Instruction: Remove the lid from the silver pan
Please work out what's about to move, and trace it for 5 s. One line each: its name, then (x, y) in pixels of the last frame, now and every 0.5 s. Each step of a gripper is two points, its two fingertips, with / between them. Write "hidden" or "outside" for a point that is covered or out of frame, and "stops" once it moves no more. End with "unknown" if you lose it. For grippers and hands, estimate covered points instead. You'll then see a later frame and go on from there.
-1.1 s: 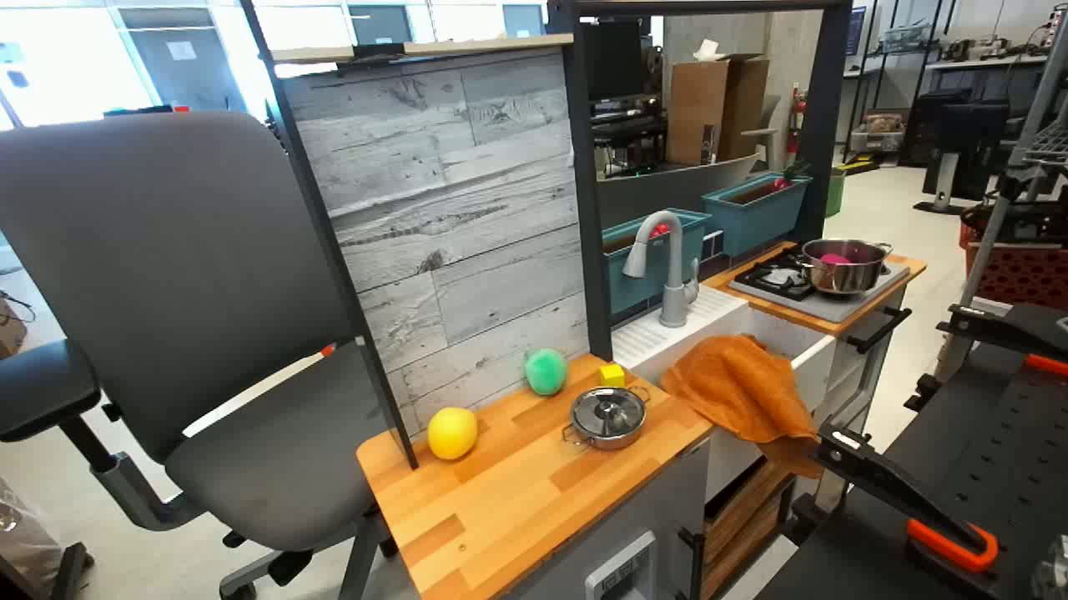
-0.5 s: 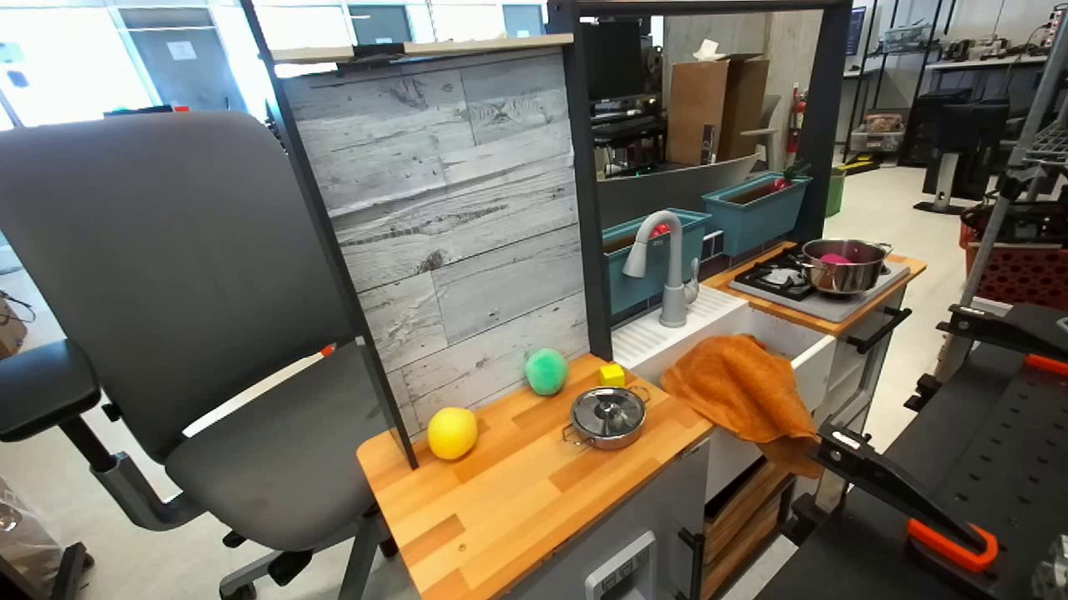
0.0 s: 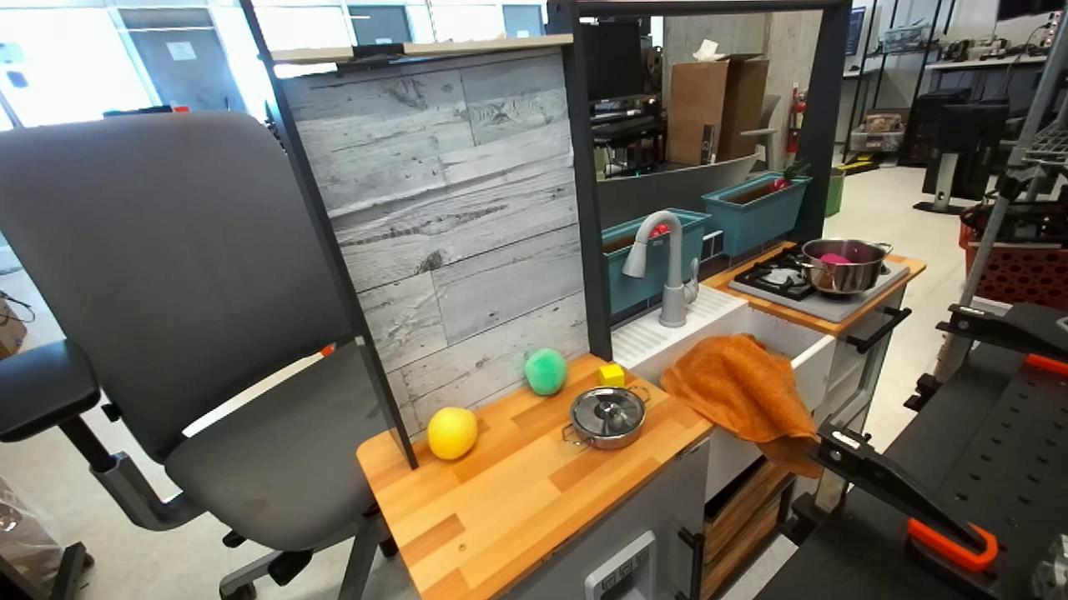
small silver lid: (607, 410) (607, 410) (607, 410) (607, 410) (607, 410) (607, 410) (590, 413) (572, 417) (558, 414) (587, 358) (629, 322)
small silver pan: (607, 418) (607, 418) (607, 418) (607, 418) (607, 418) (607, 418) (592, 427) (576, 436) (564, 443) stops
gripper: (1043, 15)/(1015, 22) (822, 153)/(809, 186) (724, 229)/(717, 271) (669, 290)/(657, 336) (652, 340)/(642, 394) (610, 369)/(597, 421) (589, 385)/(579, 420) (569, 399)/(568, 404) (556, 389)/(555, 390) (582, 336)/(581, 337) (632, 316)/(631, 317)

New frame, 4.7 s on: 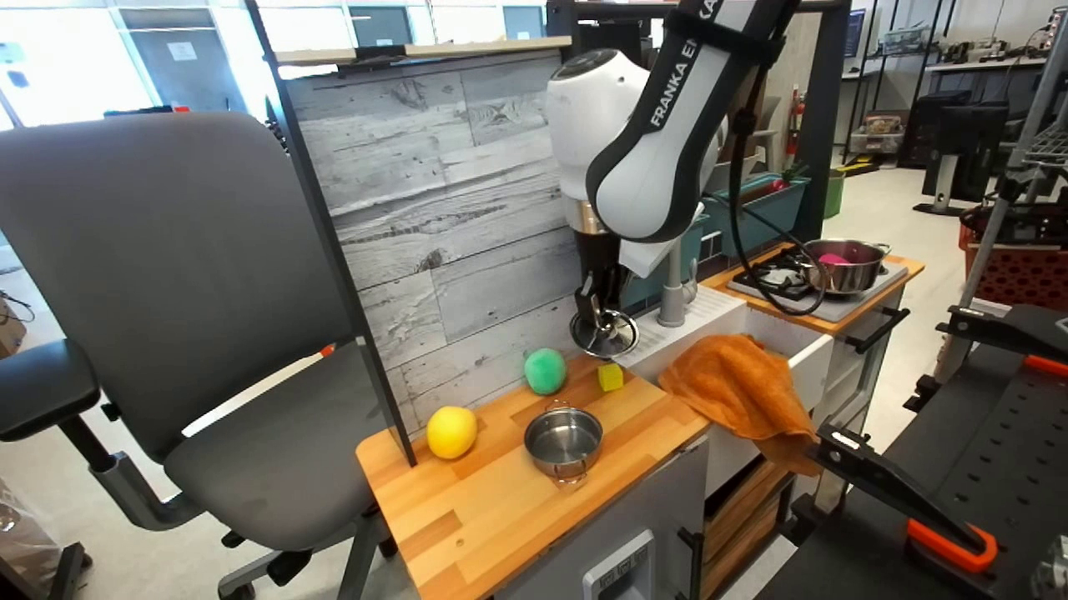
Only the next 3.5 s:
small silver lid: (604, 332) (642, 318) (649, 308) (655, 298) (661, 288) (673, 290) hidden hidden
gripper: (610, 311)/(610, 312) (644, 318)/(642, 320) (690, 290)/(669, 312) (689, 286)/(666, 306) (676, 303)/(675, 304) (675, 290)/(675, 291) (735, 301)/(734, 302) (771, 296)/(753, 308)

